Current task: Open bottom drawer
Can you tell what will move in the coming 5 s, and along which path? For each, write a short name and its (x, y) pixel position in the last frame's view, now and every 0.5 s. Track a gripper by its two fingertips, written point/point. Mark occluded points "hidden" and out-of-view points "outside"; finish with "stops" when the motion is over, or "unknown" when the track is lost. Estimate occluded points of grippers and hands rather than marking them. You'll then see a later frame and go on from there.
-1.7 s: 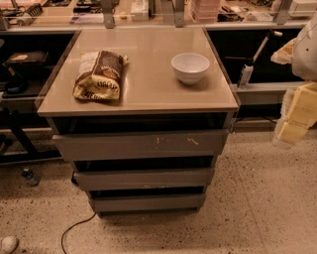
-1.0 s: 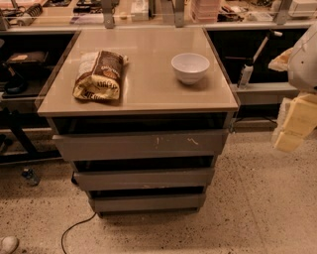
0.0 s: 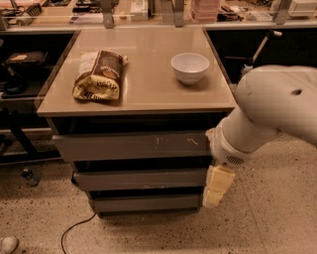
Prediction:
robot gripper with yellow padded fingers: (207, 133)/(208, 205) (207, 133)/(209, 205) (195, 155)/(195, 224) (175, 184)/(171, 246) (169, 192)/(162, 250) (171, 194)/(163, 249) (176, 194)/(166, 243) (179, 194)/(168, 239) (177, 195)/(164, 239) (177, 198)/(163, 238) (178, 196)/(164, 235)

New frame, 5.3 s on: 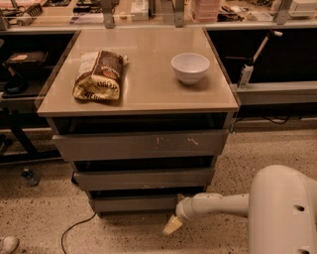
grey drawer: (147, 202) (147, 202) (147, 202) (147, 203) (146, 204) (146, 204) (146, 205) (146, 207) (146, 207) (146, 209) (147, 210)
robot gripper with yellow padded fingers: (179, 194)/(165, 233) (177, 191)/(165, 228) (175, 190)/(164, 224) (173, 193)/(165, 214) (172, 194)/(166, 209) (172, 195)/(167, 208) (171, 196)/(167, 207) (170, 201)/(168, 211) (170, 203)/(168, 213) (171, 206)/(168, 216) (172, 210)/(169, 220)

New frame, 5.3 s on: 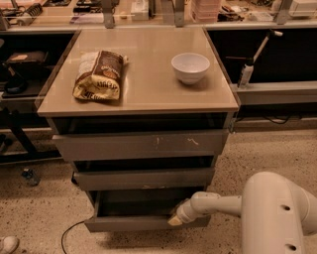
grey drawer: (147, 211) (147, 212) (147, 214) (148, 215) (148, 217) (148, 218) (148, 220) (148, 224) (148, 226) (148, 228) (148, 229)
robot gripper with yellow padded fingers: (172, 212)/(169, 222) (173, 215)/(169, 225) (174, 217)/(170, 227) (174, 219)/(170, 229) (174, 224)/(171, 234) (174, 227)/(171, 238) (175, 230)/(171, 241) (176, 238)/(172, 248) (176, 241)/(172, 252) (177, 246)/(173, 252) outside

